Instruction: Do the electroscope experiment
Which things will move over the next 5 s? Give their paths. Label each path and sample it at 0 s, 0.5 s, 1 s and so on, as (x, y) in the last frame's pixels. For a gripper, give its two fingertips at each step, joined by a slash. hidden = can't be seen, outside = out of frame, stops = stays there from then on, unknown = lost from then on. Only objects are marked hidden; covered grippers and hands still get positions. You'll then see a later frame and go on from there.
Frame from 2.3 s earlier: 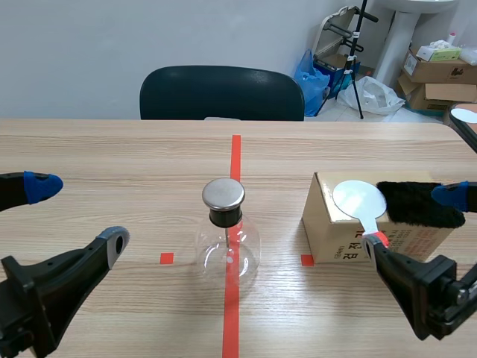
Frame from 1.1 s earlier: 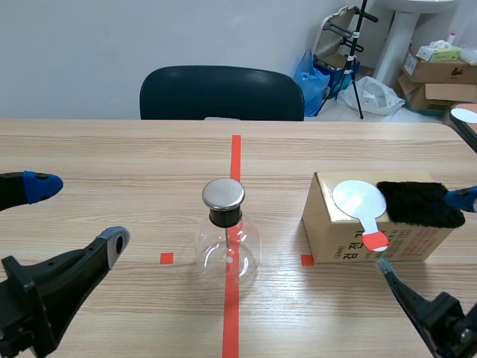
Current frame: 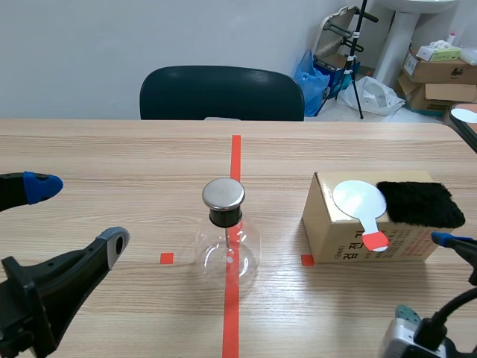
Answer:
robot's right gripper: (400, 311)/(435, 245) (370, 276)/(399, 220) (356, 264)/(383, 209) (355, 258)/(382, 203) (359, 251)/(378, 212) (368, 233)/(368, 232) stops

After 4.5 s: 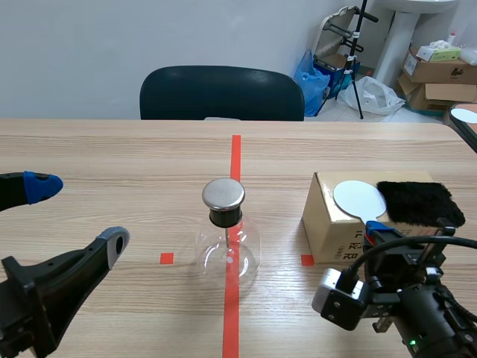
white round paddle: (363, 209) (363, 209) (365, 209) (365, 209) (365, 209) (368, 186) (353, 164) (323, 164) (310, 171) stops
robot's left gripper: (63, 187)/(122, 228) (63, 187)/(122, 228) (63, 187)/(122, 228) (63, 187)/(122, 228) (63, 187)/(122, 228) (65, 184)/(118, 222) (119, 214)/(119, 214) (154, 268)/(154, 268) (175, 255)/(175, 255) (185, 258)/(185, 258) (186, 258)/(186, 258)
robot's right gripper: (368, 233)/(369, 232) (368, 233)/(369, 232) (371, 233)/(371, 232) (371, 233)/(371, 232) (371, 233)/(371, 232) (387, 212)/(388, 211) (360, 191)/(360, 190) (320, 193)/(320, 193) (315, 198)/(316, 197) stops

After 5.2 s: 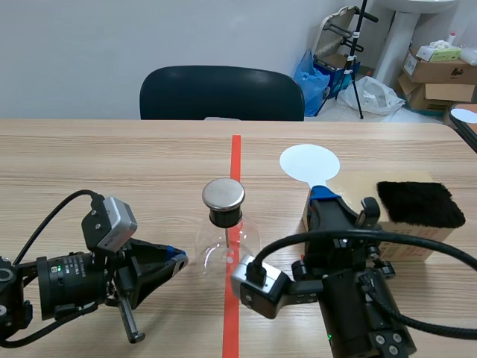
white round paddle: (312, 173) (313, 173) (313, 173) (314, 173) (314, 173) (314, 173) (314, 173) (296, 177) (252, 187) (231, 193) (228, 195)
robot's right gripper: (316, 200)/(316, 199) (316, 200)/(316, 199) (317, 200)/(317, 199) (317, 200)/(317, 199) (317, 200)/(317, 199) (317, 200)/(317, 199) (317, 200)/(317, 199) (307, 201)/(307, 200) (263, 212)/(264, 211) (244, 221)/(244, 220) (244, 221)/(244, 220)

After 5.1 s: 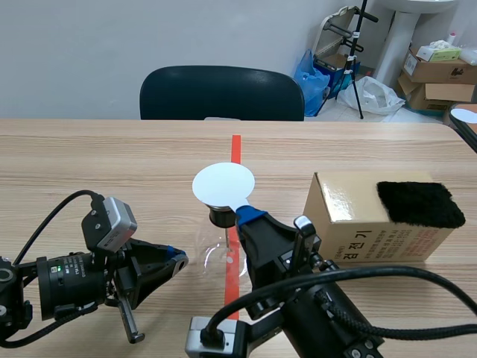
white round paddle: (228, 195) (255, 186) (320, 173) (347, 172) (312, 175) (276, 180) (254, 187) (232, 194) (249, 187) (294, 177) (329, 172)
robot's right gripper: (244, 221)/(244, 220) (265, 212)/(265, 211) (326, 199)/(327, 198) (347, 198)/(348, 198) (320, 199)/(320, 198) (262, 213)/(262, 212) (242, 222)/(242, 221) (242, 222)/(242, 221) (251, 217)/(252, 217) (308, 201)/(309, 200) (334, 198)/(335, 198)

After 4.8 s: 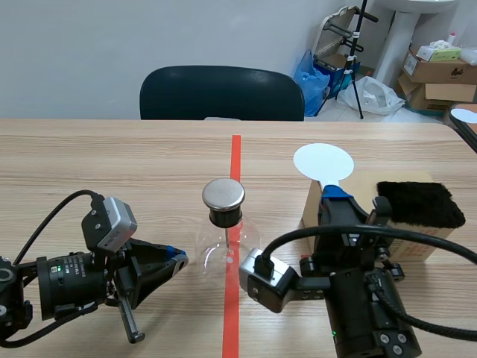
white round paddle: (326, 172) (335, 172) (335, 172) (335, 172) (335, 172) (335, 172) (335, 172) (335, 172) (338, 171) (377, 176) (441, 190)
robot's right gripper: (328, 199)/(328, 198) (336, 198)/(336, 198) (336, 198)/(336, 198) (336, 198)/(336, 198) (336, 198)/(336, 198) (336, 198)/(336, 198) (336, 198)/(336, 198) (336, 198)/(336, 198) (336, 197)/(336, 196) (383, 191)/(384, 190) (467, 215)/(468, 214)

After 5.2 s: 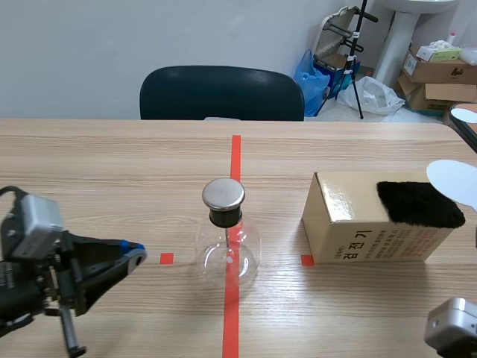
white round paddle: (467, 196) (449, 201) (443, 206) (441, 212) (439, 218) (419, 223) (437, 214) (416, 224) (423, 224) (437, 221) (438, 220)
robot's left gripper: (142, 252)/(142, 252) (80, 263)/(80, 263) (88, 277)/(88, 277) (82, 238)/outside (80, 232)/(103, 355) (80, 231)/(104, 354) (79, 230)/(104, 352) (78, 227)/(104, 346) (78, 227)/(104, 346) (77, 221)/(105, 337) (77, 220)/(106, 335)
robot's right gripper: outside (469, 222)/(470, 222) (448, 227)/(448, 226) (441, 237)/(442, 236) (427, 247)/(428, 246) (437, 256)/(438, 255) (439, 243)/(440, 242) (447, 252)/(448, 251) (448, 251)/(449, 250) (426, 252)/(427, 251) (416, 249)/(417, 248)

